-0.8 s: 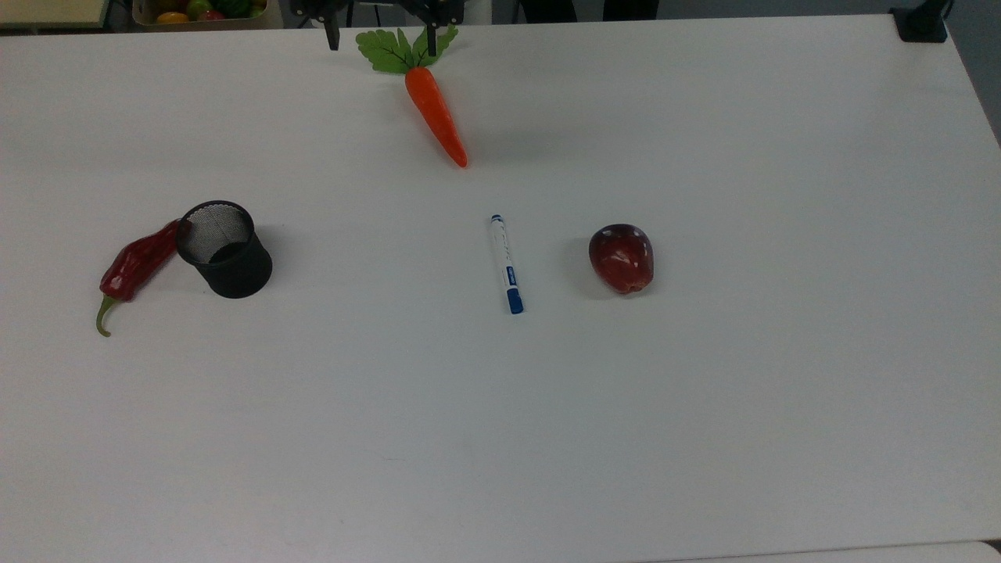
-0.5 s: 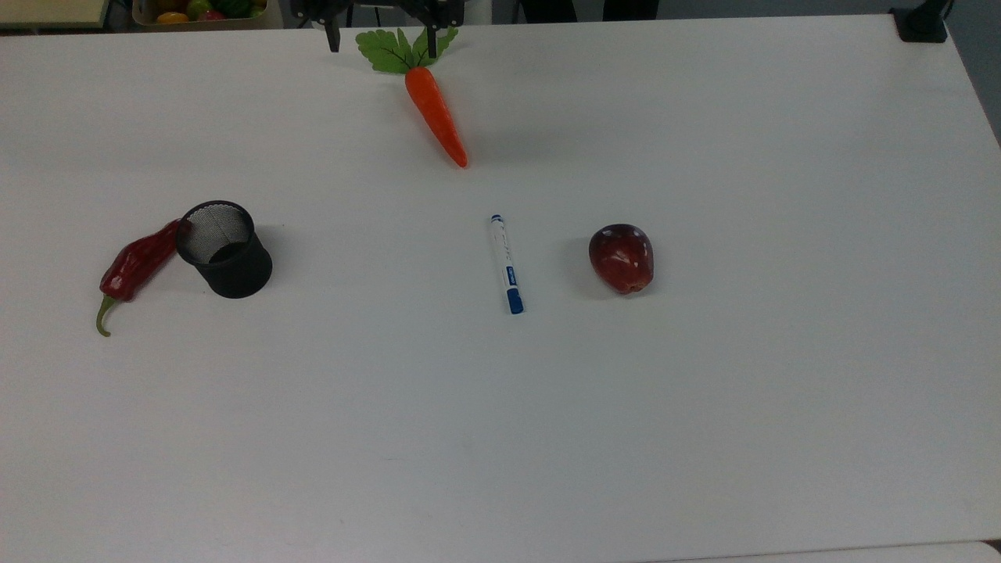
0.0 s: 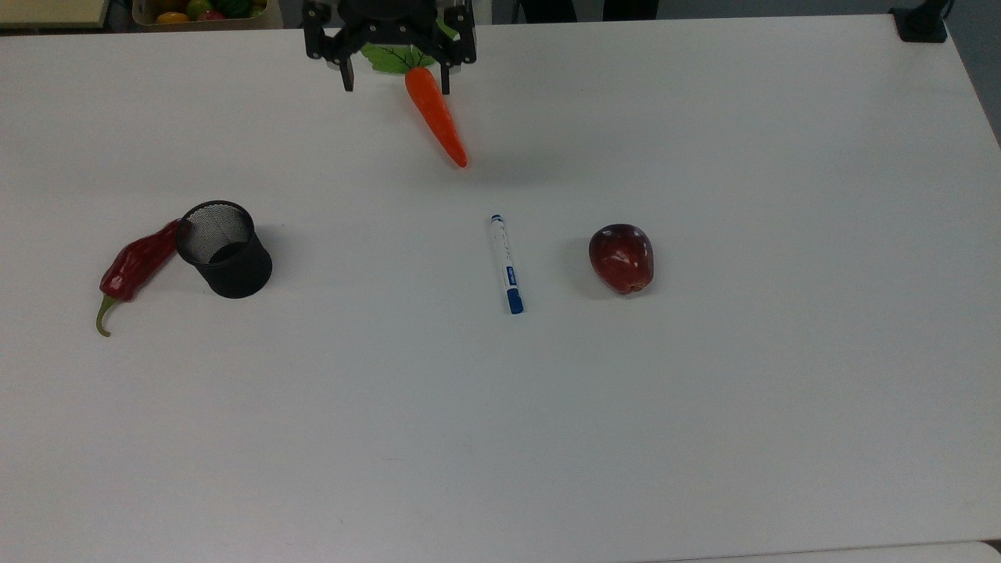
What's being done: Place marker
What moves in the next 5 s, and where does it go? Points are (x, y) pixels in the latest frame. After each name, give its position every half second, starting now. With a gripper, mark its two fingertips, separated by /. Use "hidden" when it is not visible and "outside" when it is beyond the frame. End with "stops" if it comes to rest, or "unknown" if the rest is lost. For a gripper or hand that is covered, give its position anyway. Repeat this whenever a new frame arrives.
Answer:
white marker with blue cap: (507, 264) (507, 264) (507, 264) (507, 264) (507, 264) (508, 266) (501, 261) (395, 208) (262, 202) (201, 224) (173, 239)
gripper: (355, 84)/(442, 88) (420, 168)/(500, 167) (451, 235)/(523, 231) (463, 265)/(527, 259) (477, 290)/(523, 287) (507, 291)/(518, 291) (497, 290)/(509, 289) (395, 242)/(409, 244) (232, 223)/(246, 228) (131, 240)/(145, 246) (152, 257)/(165, 262)

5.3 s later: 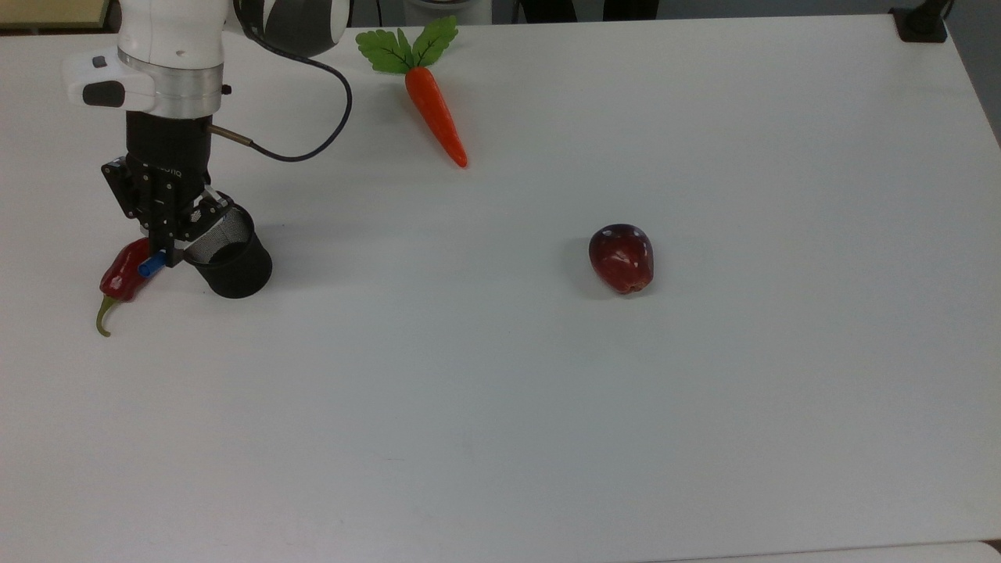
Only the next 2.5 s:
white marker with blue cap: (186, 241) (186, 241) (235, 259) stops
gripper: (159, 257)/(172, 262) (160, 257)/(173, 262) (137, 240)/(201, 264) (190, 229)/(271, 254) (321, 177)/(406, 192) (361, 80)/(448, 86)

